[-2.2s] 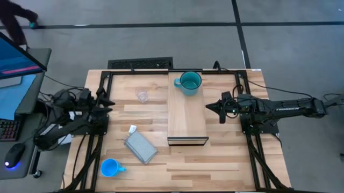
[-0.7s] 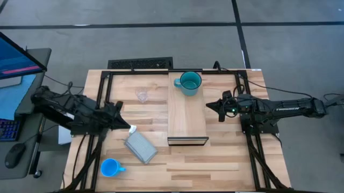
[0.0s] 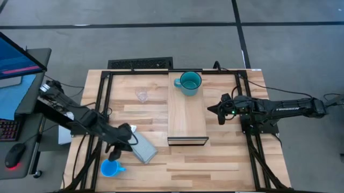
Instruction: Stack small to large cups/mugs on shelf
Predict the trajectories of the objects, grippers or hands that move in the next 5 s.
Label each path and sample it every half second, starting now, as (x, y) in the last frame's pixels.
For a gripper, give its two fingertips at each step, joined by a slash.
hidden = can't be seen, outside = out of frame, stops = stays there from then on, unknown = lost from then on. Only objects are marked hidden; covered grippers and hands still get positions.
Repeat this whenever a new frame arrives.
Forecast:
robot's left gripper: (133, 151)/(133, 151) (136, 145)/(136, 145) (133, 152)/(132, 154) (134, 146)/(132, 150) (133, 147)/(133, 151) (120, 157)/(119, 161) (115, 159)/(113, 163) (114, 156)/(113, 160) (115, 158)/(113, 162) stops

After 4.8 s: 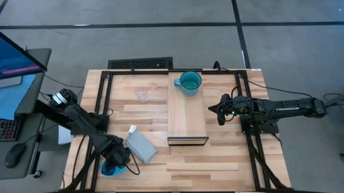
blue plastic mug: (112, 168) (115, 169) (118, 170) (134, 152) (150, 134) (162, 123) (173, 111) (178, 107) (178, 108) (178, 110) (179, 111)
robot's left gripper: (115, 160)/(114, 164) (115, 161)/(114, 162) (118, 161)/(118, 161) (130, 154)/(130, 154) (149, 125)/(149, 125) (164, 111)/(164, 111) (173, 100)/(173, 100) (173, 99)/(173, 99) (174, 97)/(174, 97) (175, 102)/(175, 102) (176, 103)/(176, 104)

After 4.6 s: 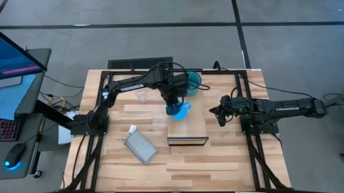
blue plastic mug: (178, 111) (180, 111) (181, 111) (183, 112) (184, 113) stops
robot's left gripper: (175, 103)/(175, 103) (177, 103)/(177, 103) (179, 104)/(179, 105) (186, 100)/(186, 102) (187, 105)/(187, 107) (187, 104)/(187, 107) (188, 102)/(188, 108) (184, 87)/(185, 93) (167, 72)/(169, 79) (145, 82)/(146, 88) (143, 90)/(144, 95)
robot's right gripper: (209, 110)/(209, 110) (209, 111)/(209, 110) (209, 111)/(209, 110) (209, 111)/(209, 110) (209, 111)/(209, 110) (209, 111)/(209, 110) (209, 110)/(210, 110) (211, 109)/(211, 108) (213, 104)/(213, 104) (212, 104)/(212, 103) (204, 112)/(204, 111)

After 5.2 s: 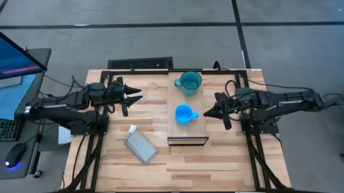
blue plastic mug: (185, 115) (185, 115) (185, 113) (186, 112) (186, 113) (186, 116) (186, 119) stops
robot's right gripper: (204, 115)/(204, 115) (197, 121)/(197, 121) (195, 111)/(195, 111) (194, 102)/(195, 102) (192, 100)/(192, 100) (185, 103)/(185, 103) (181, 100)/(181, 100) (196, 100)/(196, 100) (201, 120)/(201, 120) (192, 131)/(192, 131) (186, 137)/(186, 136)

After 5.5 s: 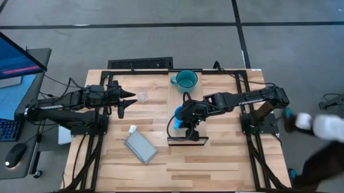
robot's left gripper: (136, 94)/(137, 99) (136, 95)/(137, 100) (136, 95)/(137, 100) (136, 95)/(137, 100) (137, 95)/(138, 100) (127, 90)/(128, 96) (134, 97)/(134, 102) (131, 94)/(131, 100) (127, 96)/(126, 101) (140, 102)/(139, 107) (160, 121)/(158, 127)
robot's right gripper: (179, 128)/(179, 128) (176, 127)/(176, 127) (174, 125)/(174, 125) (171, 122)/(171, 122) (188, 101)/(188, 101) (210, 95)/(210, 95) (217, 98)/(217, 98) (217, 99)/(218, 99) (220, 96)/(220, 96) stops

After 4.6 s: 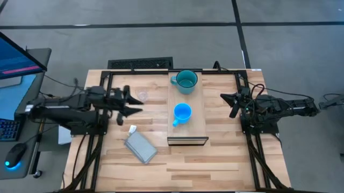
robot's left gripper: (144, 104)/(143, 110) (164, 122)/(162, 128) (177, 131)/(176, 136) (176, 126)/(177, 131) (175, 117)/(176, 122) (175, 114)/(177, 119) (174, 124)/(174, 129) (150, 107)/(152, 112) (145, 100)/(146, 106) (139, 92)/(142, 100) (137, 90)/(143, 96)

